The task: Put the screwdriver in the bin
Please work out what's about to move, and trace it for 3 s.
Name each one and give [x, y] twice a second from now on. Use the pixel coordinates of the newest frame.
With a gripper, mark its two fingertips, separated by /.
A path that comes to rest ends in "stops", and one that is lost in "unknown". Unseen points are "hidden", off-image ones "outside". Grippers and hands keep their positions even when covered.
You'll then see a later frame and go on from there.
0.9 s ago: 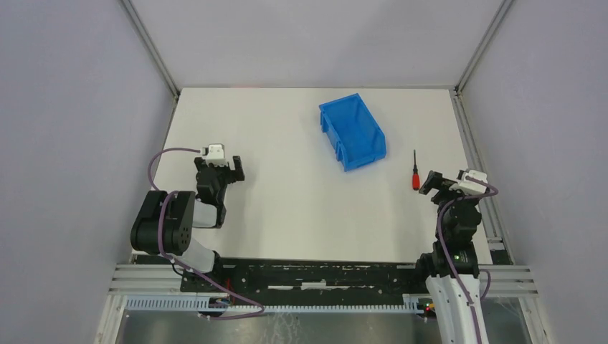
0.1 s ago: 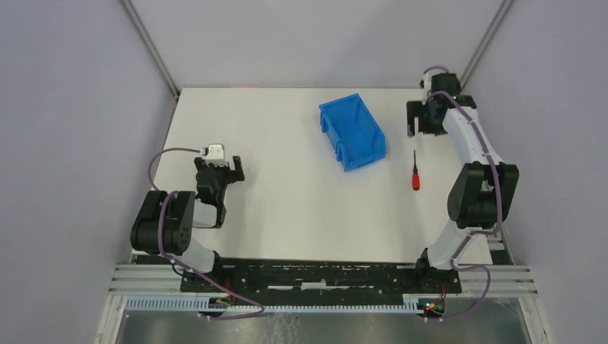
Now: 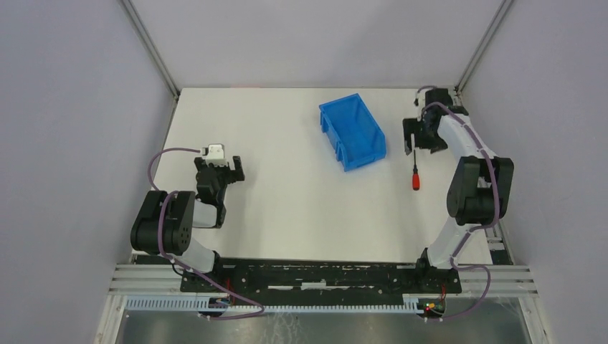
red-handled screwdriver: [415, 172] [422, 141] [428, 109] [398, 116] [354, 138] [348, 142] [348, 142]
right gripper: [408, 154]/[422, 151] [416, 132]/[427, 130] [424, 110]/[433, 109] [395, 119]/[403, 118] [352, 142]/[359, 139] [345, 145]/[356, 142] [340, 138]/[356, 137]

